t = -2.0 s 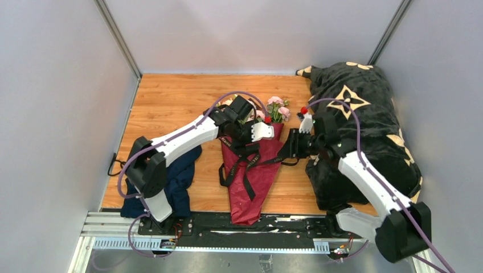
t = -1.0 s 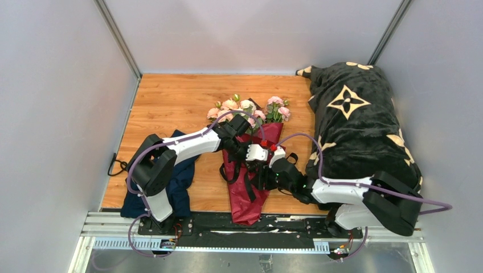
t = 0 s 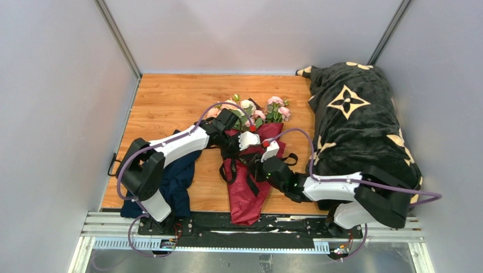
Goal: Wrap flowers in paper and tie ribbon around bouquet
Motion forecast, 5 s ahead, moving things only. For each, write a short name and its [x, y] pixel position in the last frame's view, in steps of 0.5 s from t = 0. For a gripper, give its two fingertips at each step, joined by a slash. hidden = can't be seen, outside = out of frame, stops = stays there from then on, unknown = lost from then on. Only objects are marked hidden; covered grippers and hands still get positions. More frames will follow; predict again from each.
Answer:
black ribbon: [249, 165] [249, 162] [246, 159] [252, 160] [254, 157] [254, 157] [254, 155] [251, 156] [250, 156] [249, 158] [244, 159]
robot's left gripper: [238, 158]/[238, 158] [237, 158]/[237, 158] [240, 152]/[240, 152] [242, 146]/[242, 146] [241, 141]/[241, 141] [240, 144]/[240, 144] [239, 146]/[239, 146] [241, 149]/[241, 149] [240, 145]/[240, 145] stops
robot's right gripper: [249, 166]/[249, 166] [258, 138]/[258, 138] [254, 145]/[254, 145] [254, 161]/[259, 157] [265, 166]/[269, 163] [270, 159]/[275, 158] [272, 143]/[272, 143] [250, 130]/[250, 130] [250, 144]/[250, 144] [264, 159]/[271, 157] [250, 170]/[260, 168]

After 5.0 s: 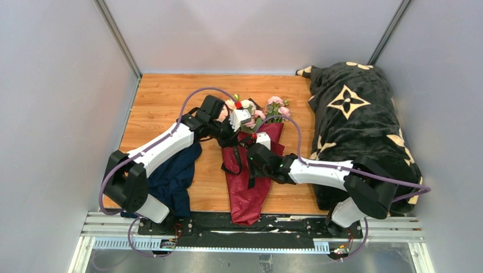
black ribbon: [244, 159] [240, 162] [237, 164] stops
robot's left gripper: [238, 144]/[238, 144] [236, 143]/[237, 145] [212, 142]/[213, 158] [218, 151]/[218, 165] [223, 150]/[224, 160] [222, 155]/[222, 155] [222, 156]/[222, 156] stops
robot's right gripper: [250, 169]/[260, 167] [253, 164]/[253, 164] [256, 165]/[257, 165] [255, 165]/[259, 164] [257, 164]/[258, 164] [257, 163]/[259, 162] [259, 164]/[261, 163] [258, 167]/[263, 165] [250, 171]/[256, 169] stops

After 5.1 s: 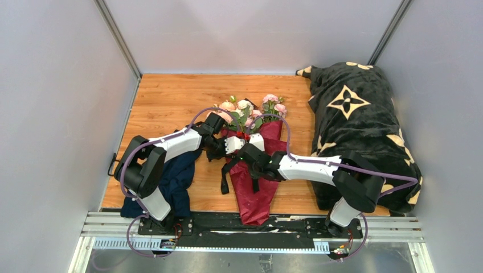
flower bouquet in red paper: [252, 152] [252, 153] [251, 153] [250, 153] [247, 153] [246, 153] [246, 153] [246, 153] [246, 153] [242, 142] [219, 147]
black ribbon: [239, 167] [240, 164] [243, 161] [243, 160] [241, 159] [241, 160] [242, 161] [240, 161] [240, 160] [246, 149] [232, 154]
robot's left gripper: [220, 158]/[220, 158] [220, 159]/[220, 159] [219, 157]/[219, 157] [175, 149]/[175, 149] [141, 157]/[141, 157] [161, 150]/[166, 161] [204, 148]/[205, 164] [211, 152]/[211, 169] [216, 156]/[216, 156] [163, 154]/[163, 154] [142, 158]/[142, 158]
robot's right gripper: [252, 171]/[255, 170] [259, 172]/[264, 171] [267, 172]/[267, 172] [307, 163]/[307, 163] [317, 157]/[320, 158] [276, 166]/[285, 154] [276, 174]/[279, 160] [276, 162]/[276, 162] [276, 159]/[276, 159] [315, 144]/[315, 144] [329, 148]/[329, 148]

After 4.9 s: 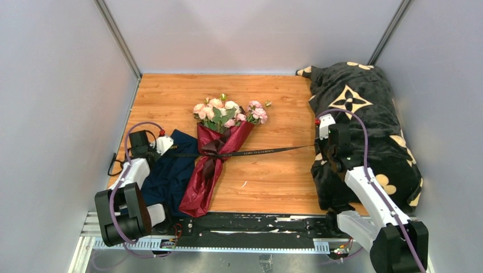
flower bouquet in red paper: [218, 146] [222, 148] [228, 148] [228, 150] [229, 151] [231, 149] [235, 145] [238, 141] [242, 140] [247, 143] [247, 143]
black ribbon: [230, 154] [243, 157] [257, 150] [258, 154] [260, 158] [256, 157] [249, 154] [242, 151] [240, 152] [245, 157] [247, 158]
robot's left gripper: [142, 161]/[142, 161] [191, 154]/[191, 154] [219, 153]/[219, 153] [185, 162]/[185, 162] [166, 163]/[166, 163] [170, 156]/[170, 156] [174, 162]/[174, 162] [174, 163]/[174, 163] [169, 163]/[169, 163] [192, 147]/[192, 147] [220, 154]/[220, 154]
robot's right gripper: [328, 148]/[328, 148] [305, 145]/[305, 145] [328, 124]/[328, 124] [369, 89]/[369, 89] [387, 105]/[387, 105] [282, 127]/[294, 116] [253, 177]/[257, 160] [252, 160]/[252, 160] [287, 156]/[287, 156] [280, 152]/[293, 147] [237, 168]/[241, 150]

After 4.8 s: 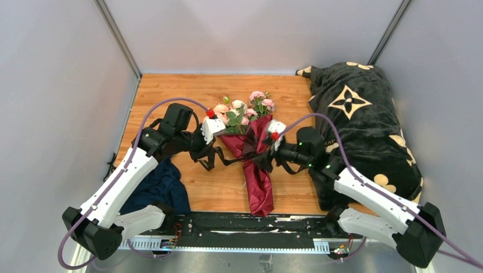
black ribbon: [249, 158] [244, 158] [238, 159] [235, 169] [235, 170] [240, 168] [246, 165] [247, 165] [246, 164] [242, 163] [239, 166]
robot's left gripper: [215, 153]/[215, 153] [221, 154]/[221, 154] [219, 154]/[220, 158] [226, 152]/[229, 171] [244, 161]/[241, 181] [246, 164]/[246, 168] [245, 162]/[245, 162] [243, 162]/[243, 162] [243, 163]/[243, 163] [241, 162]/[241, 162] [239, 169]/[239, 169]
robot's right gripper: [253, 157]/[262, 141] [228, 170]/[231, 155] [229, 153]/[229, 153] [240, 157]/[240, 157] [241, 159]/[241, 159] [241, 156]/[241, 156] [266, 134]/[279, 126] [296, 167]/[311, 170] [301, 167]/[301, 167] [242, 119]/[242, 119] [203, 144]/[211, 135]

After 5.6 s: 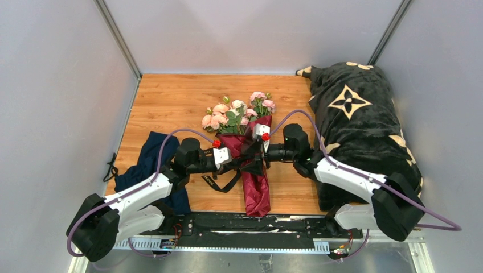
black ribbon: [235, 169] [234, 168] [232, 169] [226, 166] [224, 165] [231, 168] [240, 170] [246, 173] stops
robot's left gripper: [239, 167]/[239, 167] [239, 167]/[239, 167] [225, 140]/[231, 162] [180, 146]/[191, 162] [189, 158]/[189, 159] [217, 159]/[217, 159] [272, 184]/[272, 184] [269, 155]/[267, 177] [207, 139]/[215, 147] [209, 146]/[214, 152] [237, 168]/[236, 182]
robot's right gripper: [240, 169]/[242, 154] [232, 165]/[232, 160] [235, 160]/[235, 160] [236, 159]/[236, 159] [237, 158]/[237, 158] [236, 153]/[236, 153] [236, 140]/[236, 140] [239, 143]/[239, 143] [228, 150]/[228, 150] [227, 159]/[230, 147] [238, 150]/[239, 145]

